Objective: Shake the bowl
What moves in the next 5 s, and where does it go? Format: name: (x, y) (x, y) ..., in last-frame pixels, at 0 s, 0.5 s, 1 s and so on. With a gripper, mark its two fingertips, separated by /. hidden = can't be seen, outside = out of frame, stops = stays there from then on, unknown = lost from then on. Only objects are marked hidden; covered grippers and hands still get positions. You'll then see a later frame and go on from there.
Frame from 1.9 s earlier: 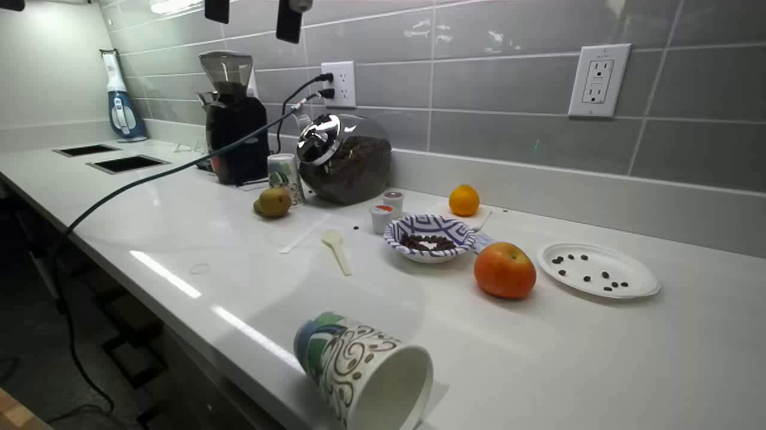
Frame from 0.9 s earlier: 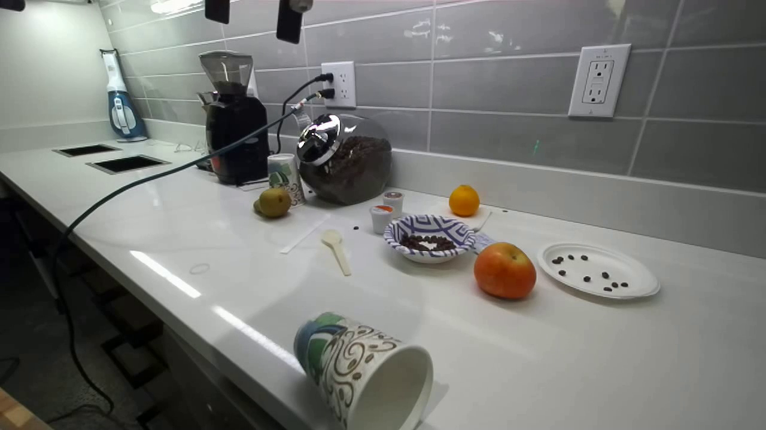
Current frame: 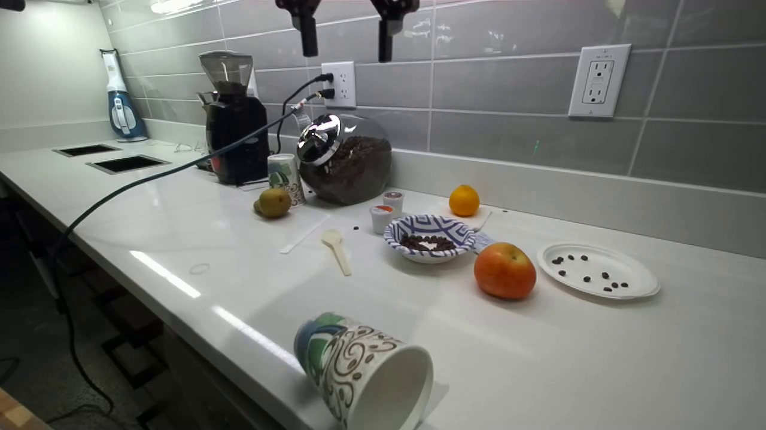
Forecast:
blue and white patterned bowl: (430, 238) (430, 238) (430, 238) (430, 238) (430, 238) (430, 238) (430, 238) (425, 237) (420, 232) (418, 222) (414, 196)
gripper: (383, 63)/(315, 58) (424, 118)/(358, 113) (432, 123)/(366, 117) (474, 164)/(411, 153) (485, 194)/(431, 184) (486, 221)/(440, 212) (470, 236)/(443, 230) (466, 244)/(442, 237) (452, 241)/(449, 240) (454, 233)/(451, 232) (451, 207)/(448, 206)

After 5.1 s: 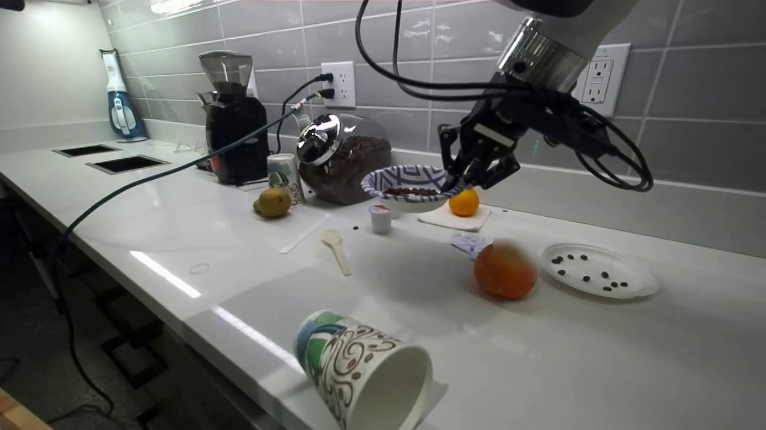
blue and white patterned bowl: (413, 188) (393, 180) (398, 186) (404, 181) (407, 177) (398, 168) (407, 151) (397, 155) (397, 173) (399, 178) (401, 183)
gripper: (447, 197)/(444, 196) (430, 192)/(427, 191) (435, 199)/(432, 198) (439, 194)/(436, 193) (447, 186)/(444, 184) (438, 185)/(435, 184) (428, 170)/(425, 169) (419, 168)/(416, 166) (448, 188)/(445, 186) (441, 192)/(438, 190) (440, 195)/(437, 193)

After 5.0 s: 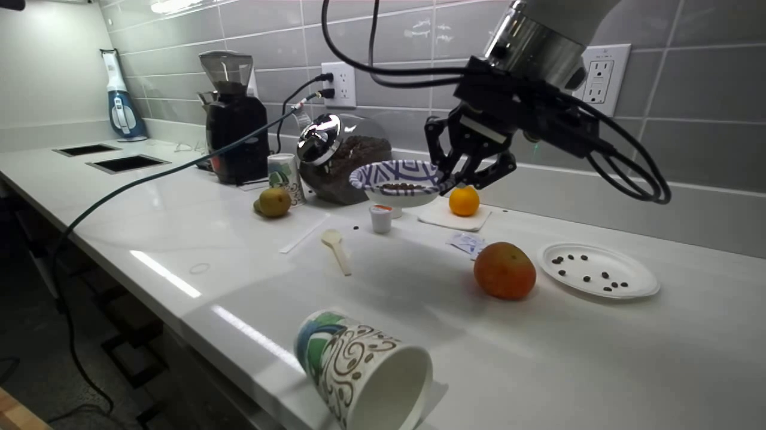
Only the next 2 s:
blue and white patterned bowl: (401, 183) (402, 188) (396, 202) (392, 235) (391, 250)
gripper: (440, 195)/(437, 193) (442, 196)/(439, 194) (433, 213)/(430, 211) (428, 246)/(425, 245) (459, 239)/(432, 232)

